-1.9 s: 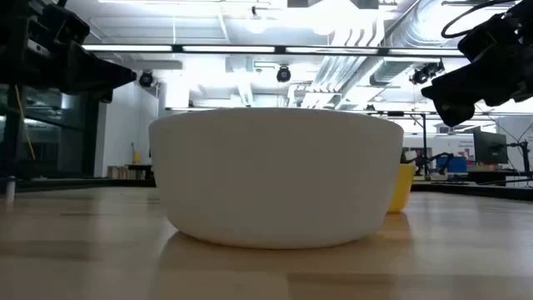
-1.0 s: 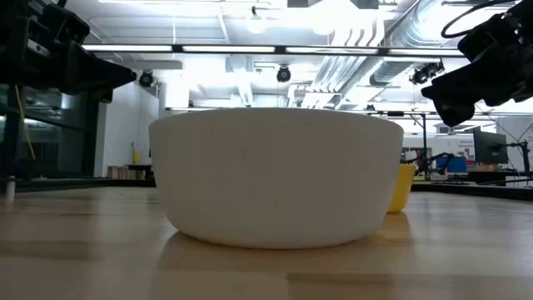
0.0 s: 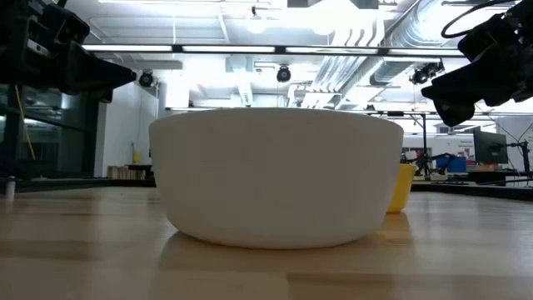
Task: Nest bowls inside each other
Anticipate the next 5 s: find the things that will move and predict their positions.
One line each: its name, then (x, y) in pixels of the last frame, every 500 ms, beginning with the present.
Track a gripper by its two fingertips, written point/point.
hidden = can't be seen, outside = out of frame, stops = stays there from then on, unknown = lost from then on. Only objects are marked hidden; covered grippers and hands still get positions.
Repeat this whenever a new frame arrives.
robot's left gripper: (136, 80)/(132, 78) (136, 80)/(132, 78) (136, 80)/(132, 78) (136, 80)/(133, 78) (136, 80)/(133, 78) (136, 79)/(132, 76) (140, 59)/(137, 56) (171, 62)/(169, 60) (195, 86)/(192, 83) (186, 106)/(181, 104) (189, 128)/(183, 126)

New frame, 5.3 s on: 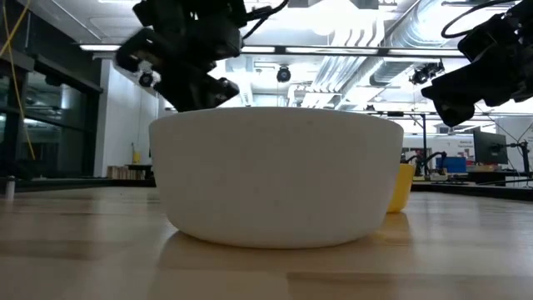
robot's left gripper: (211, 135)/(205, 134) (226, 138)/(225, 138) (219, 157)/(218, 156) (230, 156)/(230, 155) (226, 156)/(225, 155) (231, 156)/(231, 155) (229, 157)/(230, 156) (227, 158)/(230, 157) (212, 174)/(214, 174) stops

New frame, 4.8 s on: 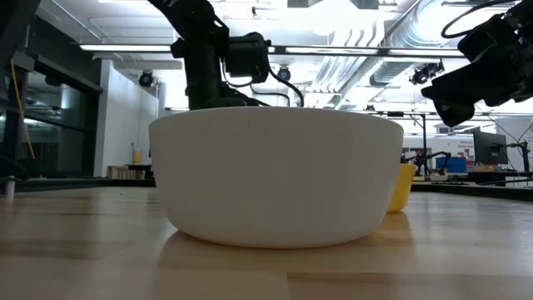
robot's left gripper: (214, 174)/(216, 174) (214, 174)/(216, 173) (219, 165)/(221, 164) (219, 165)/(220, 164) (221, 164)/(223, 164) (226, 163)/(228, 163) (226, 164)/(228, 163) (224, 164)/(227, 163) (222, 164)/(226, 164) (218, 173)/(221, 173) (219, 173)/(222, 173)

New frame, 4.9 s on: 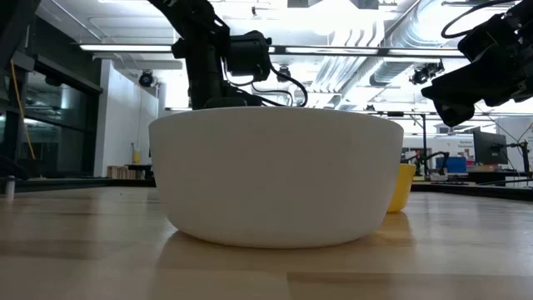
blue bowl: hidden hidden hidden hidden hidden (249, 99) (242, 72) (247, 79) (256, 122) hidden hidden
robot's left gripper: (219, 173)/(222, 173) (219, 173)/(222, 173) (221, 173)/(221, 173) (221, 173)/(221, 173) (231, 141)/(231, 141) (244, 104)/(244, 104) (245, 77)/(245, 77) (245, 102)/(245, 102) (252, 129)/(252, 129) (256, 150)/(256, 150) (257, 160)/(258, 159)

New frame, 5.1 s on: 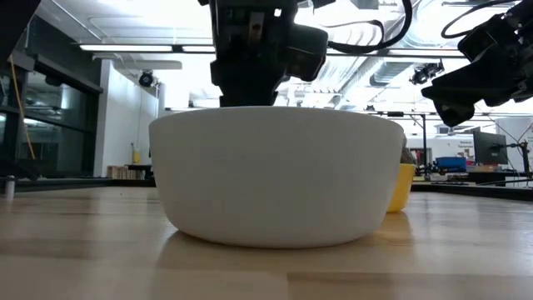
robot's left gripper: (258, 160)/(258, 158) (268, 158)/(269, 156) (284, 113)/(285, 111) (285, 117)/(286, 115) (294, 119)/(295, 117) (268, 133)/(270, 132) (265, 141)/(268, 140) (256, 141)/(259, 141) (255, 151)/(260, 150) (252, 157)/(261, 157) (249, 168)/(259, 168)

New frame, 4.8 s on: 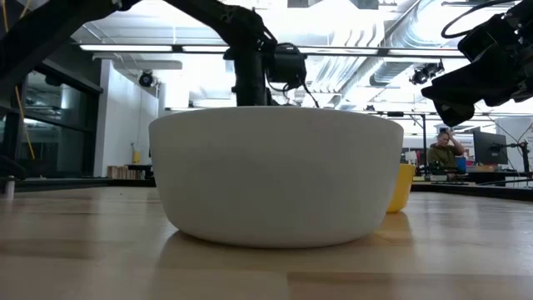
robot's left gripper: (248, 163)/(258, 163) (248, 169)/(257, 169) (249, 168)/(259, 168) (248, 177)/(258, 177) (247, 177)/(256, 177) (249, 169)/(259, 168) (246, 169)/(256, 168) (247, 174)/(257, 173) (250, 174)/(256, 174) (253, 174)/(253, 174) (247, 162)/(247, 162)

